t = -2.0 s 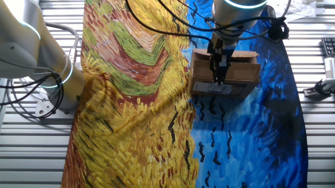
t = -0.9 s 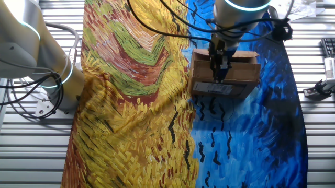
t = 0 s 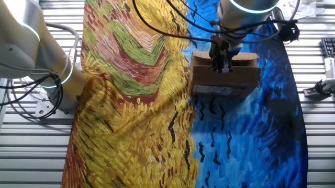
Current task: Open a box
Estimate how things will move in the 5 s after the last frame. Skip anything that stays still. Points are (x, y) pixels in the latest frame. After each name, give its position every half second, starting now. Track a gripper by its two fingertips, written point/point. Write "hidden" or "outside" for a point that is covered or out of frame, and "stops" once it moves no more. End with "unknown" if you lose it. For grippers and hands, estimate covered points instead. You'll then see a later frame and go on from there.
gripper: (213, 66)/(214, 68) (214, 67)/(214, 68) (214, 66)/(214, 68) (214, 66)/(214, 67) (214, 66)/(214, 67) (214, 65)/(215, 67) (215, 65)/(215, 67) (214, 67)/(215, 68) (214, 69)/(214, 69) (212, 74)/(212, 74) (213, 75)/(213, 75)

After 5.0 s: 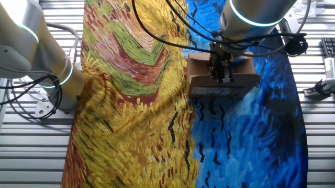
gripper: (213, 75)/(213, 75) (213, 74)/(213, 75) (212, 73)/(213, 76) (213, 64)/(216, 75) (217, 58)/(220, 69) (219, 61)/(219, 62) (220, 58)/(220, 58) (220, 60)/(220, 60) (219, 63)/(219, 63) stops

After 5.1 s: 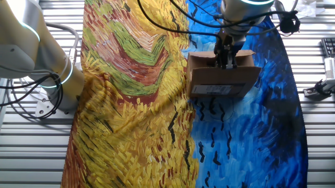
brown cardboard box: (222, 74) (222, 74) (222, 73) (222, 71) (222, 70) (222, 69) stops
gripper: (218, 65)/(218, 65) (218, 62)/(219, 68) (217, 57)/(221, 72) (217, 55)/(221, 73) (217, 51)/(222, 73) (217, 48)/(222, 69) (219, 45)/(223, 66) (219, 42)/(223, 63) (219, 40)/(223, 60) stops

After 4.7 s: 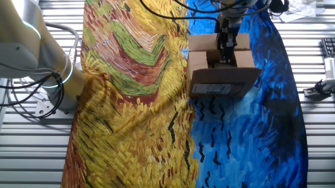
gripper: (219, 40)/(223, 59) (219, 42)/(223, 61) (219, 45)/(223, 64) (219, 47)/(223, 66) (219, 45)/(223, 64) (219, 44)/(222, 61) (219, 47)/(222, 63) (218, 51)/(222, 67) (217, 55)/(221, 72) (215, 62)/(220, 79) (217, 67)/(222, 84)

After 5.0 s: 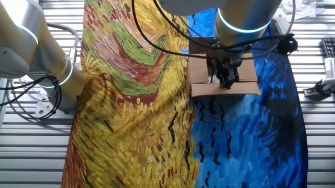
gripper: (217, 67)/(222, 84) (217, 70)/(223, 86) (218, 74)/(223, 90) (218, 77)/(223, 93) (218, 77)/(224, 93) (220, 73)/(225, 89) (220, 65)/(225, 82) (224, 57)/(229, 74) (226, 55)/(229, 69) (227, 62)/(227, 63) (222, 65)/(222, 65)

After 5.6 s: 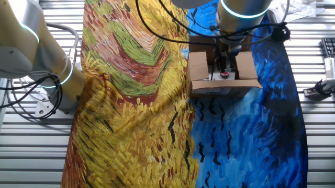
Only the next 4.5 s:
gripper: (219, 67)/(219, 67) (216, 68)/(216, 68) (214, 68)/(214, 68) (210, 67)/(210, 67) (207, 67)/(207, 67) (201, 63)/(201, 63) (195, 61)/(195, 61) (186, 61)/(186, 61) (182, 63)/(182, 63) (179, 65)/(179, 65)

